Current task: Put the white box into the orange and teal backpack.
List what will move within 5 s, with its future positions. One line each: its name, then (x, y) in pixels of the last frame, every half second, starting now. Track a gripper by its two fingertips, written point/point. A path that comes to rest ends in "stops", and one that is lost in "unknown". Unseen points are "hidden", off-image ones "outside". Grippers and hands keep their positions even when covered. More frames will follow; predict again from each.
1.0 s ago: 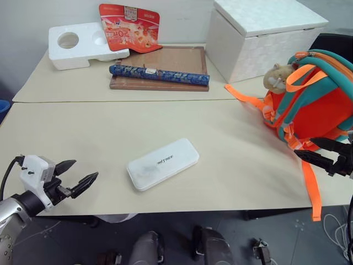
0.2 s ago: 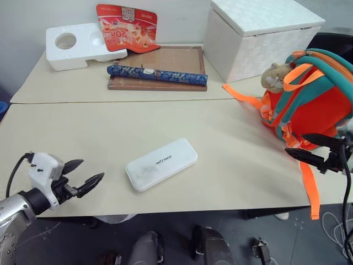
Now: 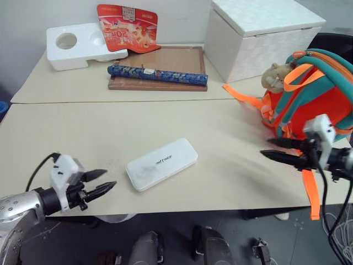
white flat box: (162, 165) (162, 165) (166, 152) (174, 147) (175, 147) (174, 146) (176, 146) (179, 145) (182, 135) (184, 121) (186, 100)
left gripper: (108, 171)/(117, 182) (129, 178)/(130, 180) (136, 165)/(136, 168) (131, 160)/(131, 162) (139, 148)/(139, 150) (139, 144)/(140, 147) (141, 148)/(142, 149) (153, 149)/(157, 148) (159, 137)/(164, 135) (156, 126)/(161, 123) (152, 111)/(158, 107)
right gripper: (267, 140)/(260, 152) (208, 147)/(207, 149) (201, 157)/(200, 159) (210, 153)/(209, 155) (208, 145)/(208, 147) (210, 146)/(209, 148) (215, 144)/(214, 146) (212, 145)/(211, 146) (223, 144)/(220, 147) (270, 129)/(259, 136) (270, 98)/(262, 100)

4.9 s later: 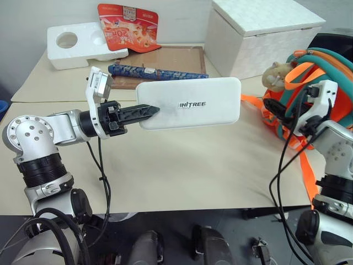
white flat box: (189, 103) (176, 89) (173, 61) (192, 81) (219, 98) (246, 112) hidden hidden hidden hidden hidden
orange and teal backpack: (313, 99) (304, 93) (268, 114) (269, 122) (270, 122) (270, 123) (270, 124) (270, 125) (268, 124) (259, 123) (253, 121)
plush hamster zipper charm: (278, 78) (268, 72) (232, 113) (239, 126) (237, 127) (234, 127) (233, 124) (232, 121) (228, 106) (194, 118) (174, 136)
left gripper: (154, 113)/(160, 109) (145, 101)/(150, 97) (139, 78)/(145, 72) (154, 88)/(161, 91) (188, 96)/(193, 105) (221, 104)/(223, 117) (225, 106)/(228, 123) (229, 108)/(233, 129) (223, 98)/(227, 111) (190, 114)/(192, 120) (169, 131)/(173, 142)
right gripper: (270, 99)/(263, 100) (267, 94)/(255, 97) (272, 125)/(261, 137) (272, 134)/(261, 146) (267, 137)/(255, 150) (261, 140)/(248, 154) (259, 141)/(245, 155) (257, 142)/(242, 156) (258, 142)/(245, 157) (266, 143)/(255, 157) (271, 144)/(257, 156)

